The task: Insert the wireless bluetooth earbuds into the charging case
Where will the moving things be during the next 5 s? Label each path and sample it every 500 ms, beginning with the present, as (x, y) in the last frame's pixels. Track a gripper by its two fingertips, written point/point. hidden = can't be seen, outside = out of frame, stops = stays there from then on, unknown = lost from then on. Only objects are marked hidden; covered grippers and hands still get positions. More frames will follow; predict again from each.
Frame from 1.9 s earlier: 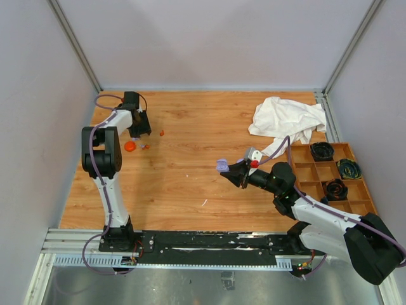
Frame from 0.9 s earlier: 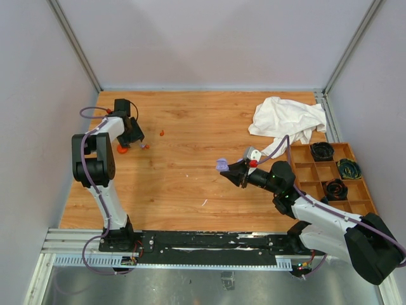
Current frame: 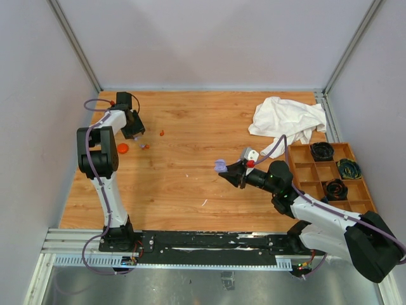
robot's left gripper: (133, 137)/(142, 133) (139, 136)/(148, 133) (143, 136)/(153, 134) (135, 132)/(144, 128) (136, 134)/(145, 129) (141, 135)/(150, 132) (145, 136)/(153, 133) (144, 139)/(152, 137) (140, 136)/(150, 133) (134, 137)/(143, 134) (136, 138)/(145, 135)

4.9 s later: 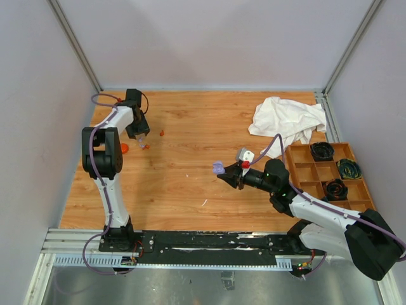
purple earbud: (141, 140) (141, 139) hidden hidden hidden hidden hidden hidden (183, 170) stops
robot's left gripper: (136, 138)/(145, 135) (138, 140)/(144, 138) (141, 140)/(144, 139) (165, 142)/(168, 142) (185, 167)/(188, 168) (180, 169)/(190, 172) (172, 169)/(182, 172) (166, 168)/(178, 170) (170, 165)/(183, 168) (180, 164)/(187, 166) (180, 168)/(186, 170)

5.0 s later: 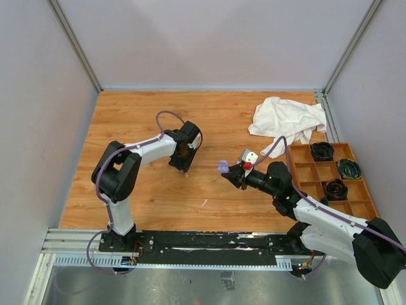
purple charging case: (223, 166) (223, 167) (223, 167) (224, 167) (227, 166) (230, 156) (231, 151) (232, 150) stops
purple earbud: (181, 171) (181, 171) (182, 169) (182, 168) hidden hidden hidden hidden hidden hidden (234, 154)
robot's left gripper: (180, 168)/(186, 171) (180, 169)/(185, 171) (180, 170)/(183, 171) (189, 159)/(192, 159) (210, 151)/(213, 151) (216, 143)/(219, 143) (223, 143)/(226, 143) (226, 144)/(228, 143) (228, 146)/(231, 146) (224, 148)/(232, 146) (209, 146)/(225, 143)
robot's right gripper: (222, 173)/(224, 169) (221, 174)/(224, 170) (221, 174)/(224, 170) (221, 173)/(224, 169) (225, 172)/(228, 168) (226, 162)/(230, 157) (227, 156)/(231, 152) (228, 155)/(231, 151) (228, 155)/(232, 151) stops

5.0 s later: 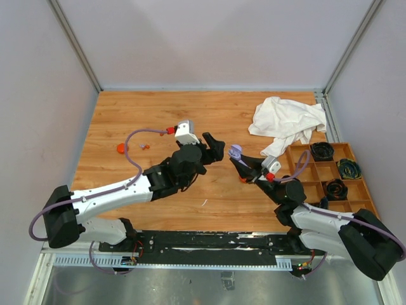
purple charging case: (235, 152) (235, 155) (233, 157) (233, 157) (233, 157) (233, 157) (233, 158) stops
purple earbud: (234, 154) (234, 157) (232, 159) (232, 159) (232, 159) (232, 159) (232, 160) stops
purple earbud: (143, 146) (143, 146) hidden (143, 146) hidden (145, 151) (144, 150) (144, 150) (145, 152) (147, 155) hidden
robot's left gripper: (206, 144)/(223, 141) (155, 137)/(171, 129) (137, 142)/(150, 133) (140, 141)/(153, 133) (140, 148)/(152, 141) (140, 150)/(146, 146) (137, 149)/(142, 146) (140, 148)/(145, 146) (141, 148)/(144, 147) (150, 151)/(153, 150) (176, 149)/(179, 148)
robot's right gripper: (231, 157)/(235, 153) (232, 160)/(235, 156) (230, 162)/(234, 158) (230, 163)/(233, 159) (230, 162)/(234, 158) (230, 163)/(234, 159) (230, 163)/(234, 160) (230, 163)/(234, 160) stops

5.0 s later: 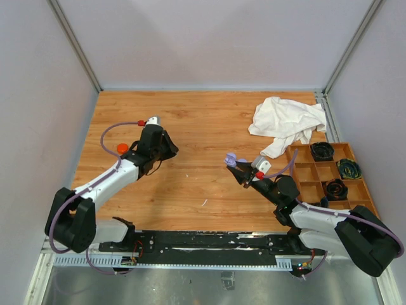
purple charging case: (230, 159) (229, 156) (227, 150) (227, 148) (227, 147) (227, 146) (227, 146) (227, 146) (227, 146) (227, 146) (224, 149)
purple earbud: (229, 161) (228, 158) (226, 152) hidden hidden hidden hidden hidden hidden hidden (223, 150)
robot's left gripper: (174, 149)/(177, 148) (199, 140)/(202, 140) (210, 140)/(213, 140) (219, 142)/(222, 142) (222, 142)/(225, 142) (223, 143)/(226, 143) (221, 144)/(226, 144) (222, 146)/(228, 147) (226, 150)/(231, 151) (221, 148)/(234, 152) (203, 140)/(218, 146)
robot's right gripper: (227, 165)/(231, 161) (226, 161)/(229, 157) (223, 154)/(226, 150) (222, 152)/(226, 149) (222, 152)/(226, 148) (222, 152)/(226, 148) (222, 152)/(226, 148) (223, 151)/(226, 147) (223, 151)/(226, 147) (223, 151)/(227, 147) (221, 156)/(224, 151)

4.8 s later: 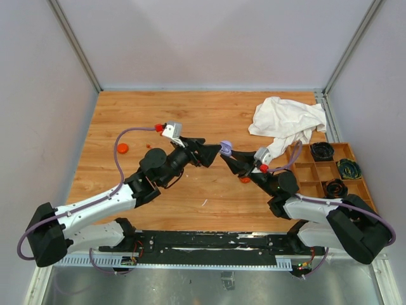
purple charging case: (226, 148) (222, 149) (216, 152) (220, 158) (227, 165) (228, 170) (228, 168) (231, 168) stops
robot's left gripper: (205, 140)/(221, 145) (208, 143)/(219, 151) (215, 149)/(221, 157) (213, 148)/(217, 156) (181, 145)/(198, 145) (158, 156)/(178, 153) (155, 157)/(175, 153) (153, 158)/(174, 153) (139, 155)/(158, 145) (121, 151)/(135, 135) (119, 153)/(130, 138)
robot's right gripper: (221, 154)/(225, 149) (219, 156)/(221, 151) (214, 160)/(215, 155) (215, 161)/(216, 156) (222, 168)/(224, 166) (228, 175)/(231, 174) (227, 173)/(231, 172) (230, 169)/(239, 167) (231, 162)/(246, 154) (233, 166)/(250, 155) (236, 163)/(253, 153)

